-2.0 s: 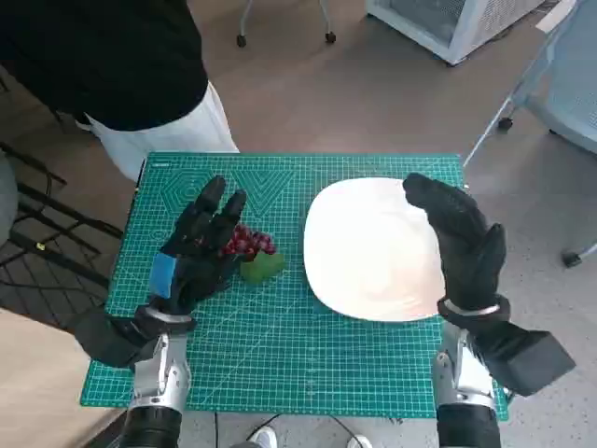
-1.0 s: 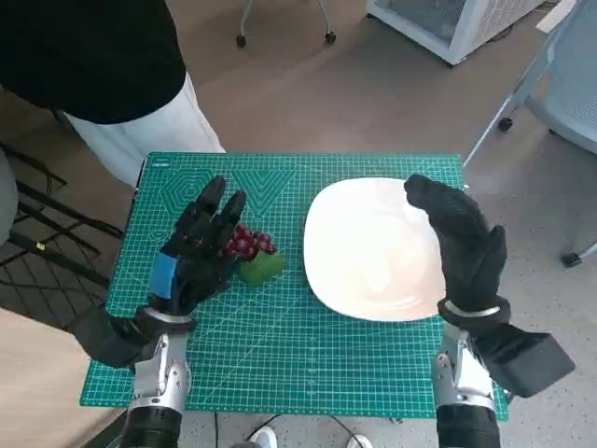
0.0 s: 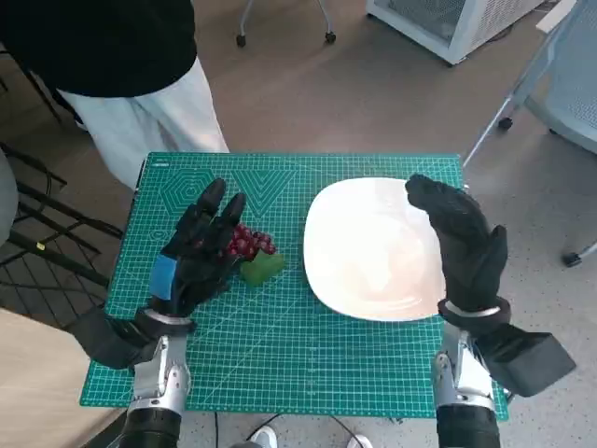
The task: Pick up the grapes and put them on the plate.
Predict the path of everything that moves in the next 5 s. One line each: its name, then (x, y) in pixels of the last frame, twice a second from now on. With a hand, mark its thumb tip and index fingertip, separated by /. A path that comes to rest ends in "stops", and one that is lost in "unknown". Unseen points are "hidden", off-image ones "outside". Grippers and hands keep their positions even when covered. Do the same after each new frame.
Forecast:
left black-gloved robot hand: (236, 259)/(240, 196) (236, 260)/(240, 198) (229, 258)/(217, 184) (223, 274)/(224, 186) (226, 283)/(236, 193) (237, 279)/(248, 198) (248, 269)/(258, 197) (253, 263)/(263, 201) (252, 262)/(264, 207) (251, 258)/(266, 211) (249, 252)/(267, 213)

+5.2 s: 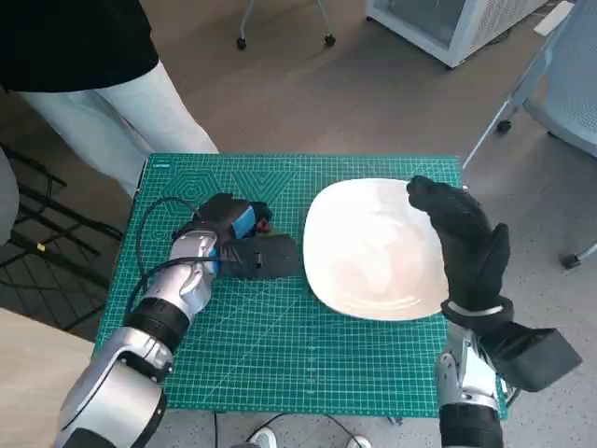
bunch of red grapes with green leaf: (241, 244) (240, 243) (240, 243) (239, 242) (236, 237) (232, 224) (231, 226) (252, 228) (311, 222) (356, 218) (376, 223)
left black-gloved robot hand: (248, 250)/(268, 214) (248, 250)/(267, 215) (247, 249)/(266, 217) (246, 249)/(264, 217) (242, 246)/(262, 214) (237, 238)/(265, 201) (235, 242)/(268, 202) (257, 244)/(287, 203) (315, 233)/(347, 193) (358, 225)/(394, 189) (377, 228)/(416, 197)
right black-gloved robot hand: (502, 226)/(411, 186) (501, 225)/(410, 185) (500, 224)/(409, 185) (499, 223)/(408, 184) (499, 221)/(407, 182) (499, 221)/(407, 180) (500, 221)/(408, 180) (506, 221)/(413, 179) (529, 223)/(434, 178) (555, 232)/(457, 181) (568, 241)/(469, 184)

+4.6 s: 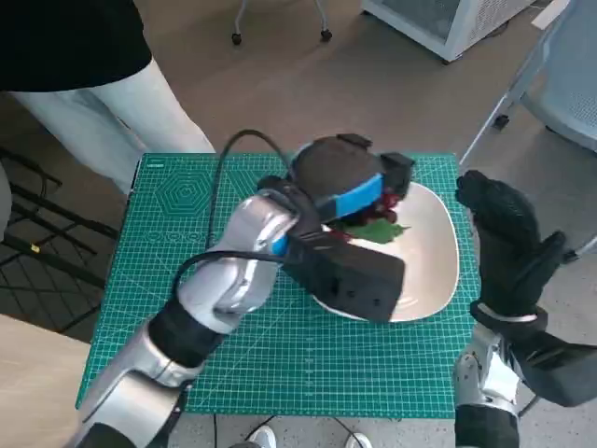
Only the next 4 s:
bunch of red grapes with green leaf: (363, 217) (379, 224) (377, 225) (378, 229) (384, 242) stops
left black-gloved robot hand: (365, 224)/(402, 189) (381, 230)/(420, 199) (379, 232)/(418, 202) (378, 235)/(417, 197) (380, 235)/(421, 163) (363, 207)/(385, 122) (317, 188)/(314, 101) (273, 211)/(274, 130) (230, 235)/(235, 159)
right black-gloved robot hand: (560, 234)/(461, 182) (570, 243)/(471, 185) (570, 242)/(472, 185) (569, 242)/(471, 185) (563, 241)/(467, 185) (558, 238)/(463, 183) (551, 235)/(457, 182) (539, 232)/(445, 181) (527, 229)/(432, 180)

